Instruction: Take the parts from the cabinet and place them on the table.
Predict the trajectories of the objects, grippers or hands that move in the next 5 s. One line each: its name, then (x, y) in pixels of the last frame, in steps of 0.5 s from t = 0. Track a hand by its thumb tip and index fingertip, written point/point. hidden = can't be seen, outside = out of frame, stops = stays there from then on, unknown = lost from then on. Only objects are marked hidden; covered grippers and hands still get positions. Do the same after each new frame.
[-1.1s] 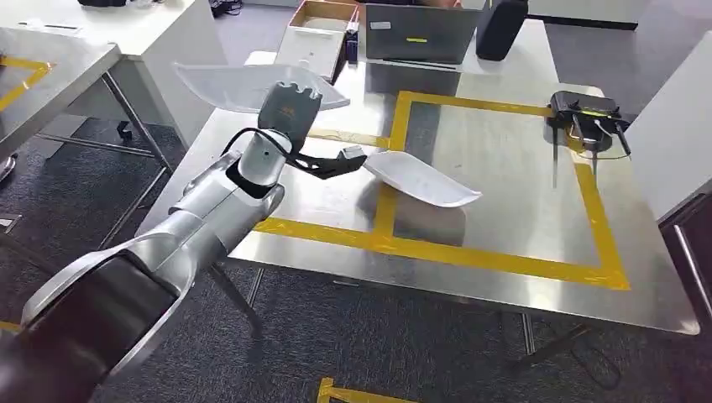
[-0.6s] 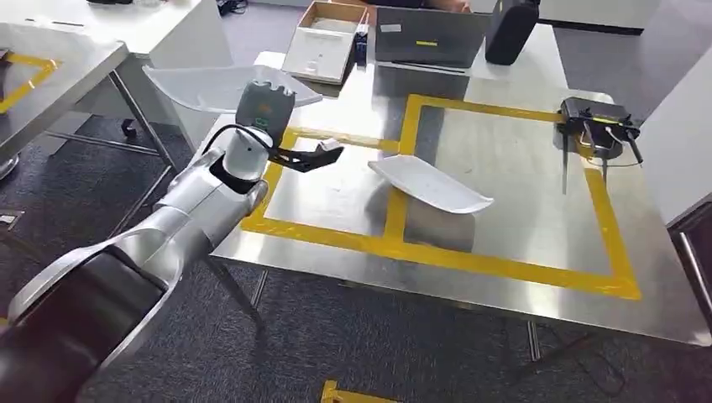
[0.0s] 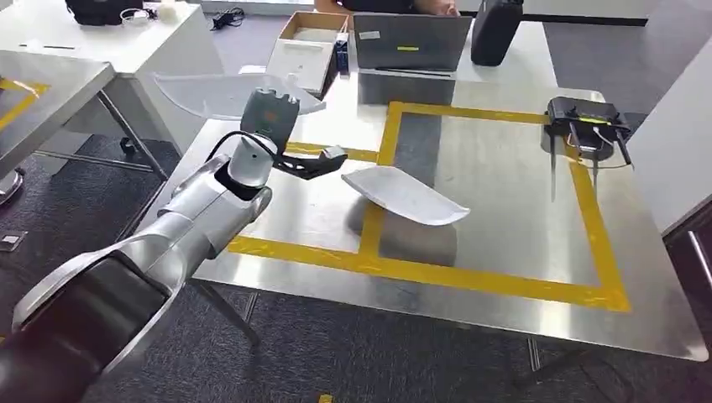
translucent white curved plastic part: (238, 96) (233, 98) (236, 111) (240, 125) (254, 154) (294, 216) (282, 208) (274, 196) (275, 181) (285, 154) (300, 134)
left robot hand: (285, 110)/(295, 98) (278, 114)/(288, 101) (281, 120)/(289, 106) (283, 127)/(290, 113) (293, 144)/(293, 121) (316, 170)/(294, 117) (318, 164)/(294, 114) (324, 153)/(296, 107) (326, 147)/(297, 100) (325, 140)/(296, 92) (321, 131)/(292, 80)

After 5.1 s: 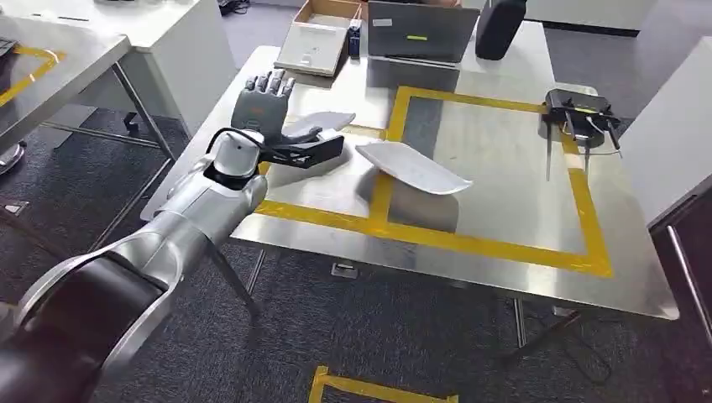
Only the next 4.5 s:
translucent white curved plastic part: (303, 130) (302, 115) (315, 94) (319, 82) (331, 68) (334, 52) (339, 41) (337, 32) (350, 17) (379, 10)
left robot hand: (320, 129)/(291, 78) (339, 132)/(313, 82) (338, 211)/(325, 170) (300, 348)/(308, 324) outside outside outside outside outside outside

